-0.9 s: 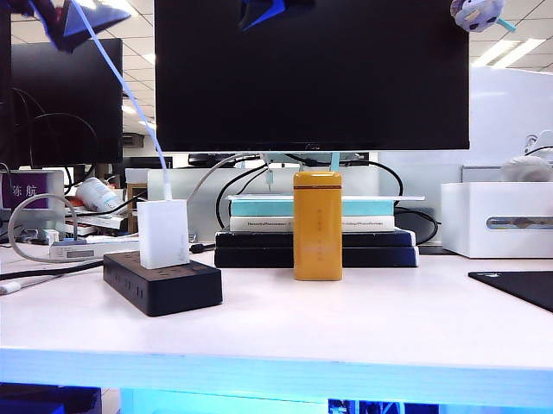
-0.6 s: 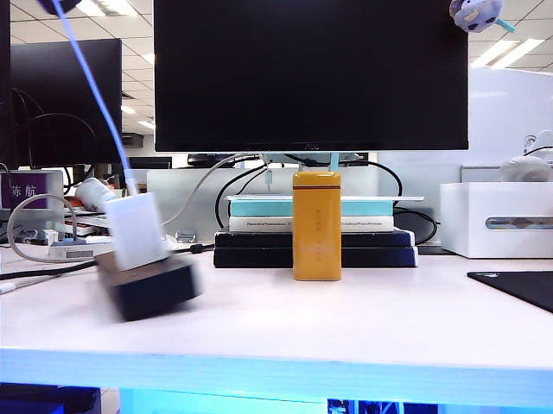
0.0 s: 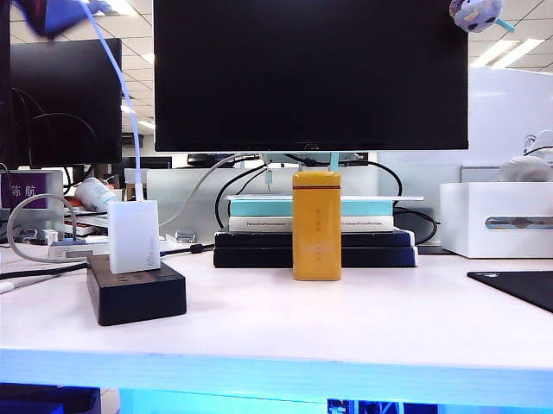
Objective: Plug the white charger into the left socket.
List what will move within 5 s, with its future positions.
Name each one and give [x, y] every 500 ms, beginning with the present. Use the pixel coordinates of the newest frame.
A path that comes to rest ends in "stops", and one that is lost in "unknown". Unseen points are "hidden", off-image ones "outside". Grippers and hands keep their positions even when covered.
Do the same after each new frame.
white charging cable: [124, 89] [109, 89] [97, 96] [137, 142] [169, 164] stops
black stand with silver head: [56, 13] [32, 64] [15, 101] [20, 21] hidden hidden hidden [531, 93] [542, 170] [544, 193] [544, 194]

